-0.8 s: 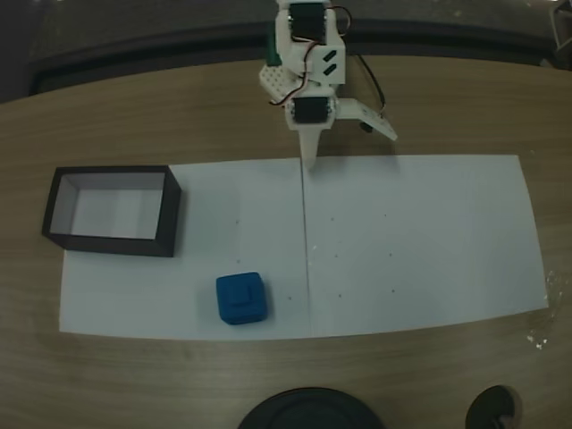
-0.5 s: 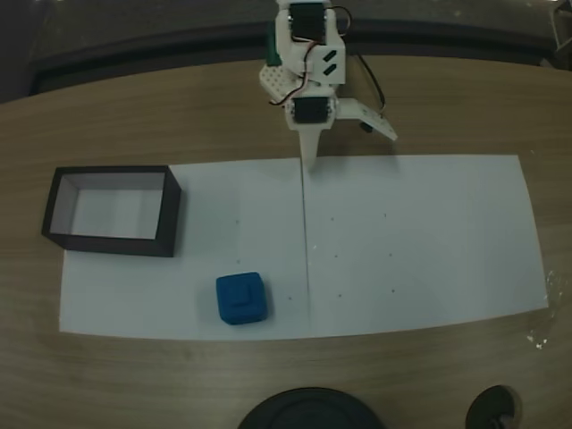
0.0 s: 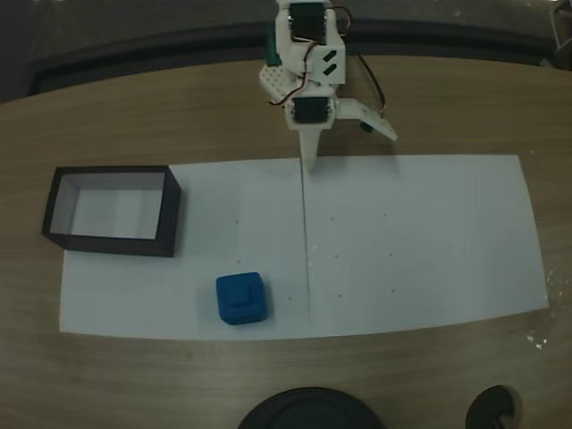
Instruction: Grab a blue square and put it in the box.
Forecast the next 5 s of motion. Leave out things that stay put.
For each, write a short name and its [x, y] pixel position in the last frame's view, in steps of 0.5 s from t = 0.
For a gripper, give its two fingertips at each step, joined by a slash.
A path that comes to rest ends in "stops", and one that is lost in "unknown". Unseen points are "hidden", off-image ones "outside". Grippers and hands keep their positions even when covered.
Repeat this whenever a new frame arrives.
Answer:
blue cube: [241, 298] [241, 298] [241, 298] [241, 298] [192, 276] [144, 254] [104, 234] [99, 223] [94, 212] [90, 203] [90, 203]
white robot gripper: [309, 169]/[309, 165] [295, 183]/[296, 179] [282, 156]/[283, 152] [247, 294]/[251, 266] [184, 278]/[204, 252] [121, 261]/[157, 238] [69, 244]/[117, 224] [60, 219]/[105, 208] [51, 195]/[93, 193] [44, 175]/[84, 181] outside

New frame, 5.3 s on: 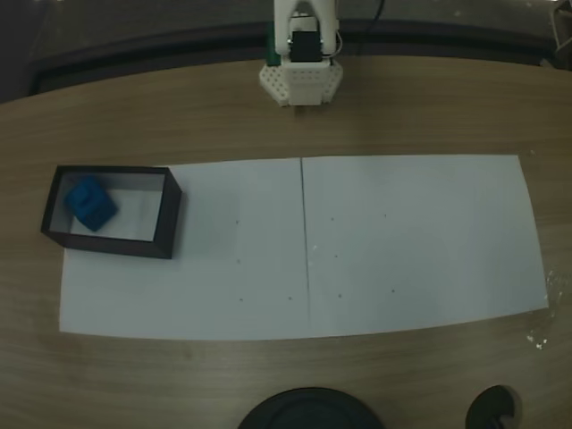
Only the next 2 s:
white robot gripper: outside [307, 33]/[307, 31] [303, 82]/[303, 79] [299, 131]/[299, 128] [296, 171]/[296, 166]

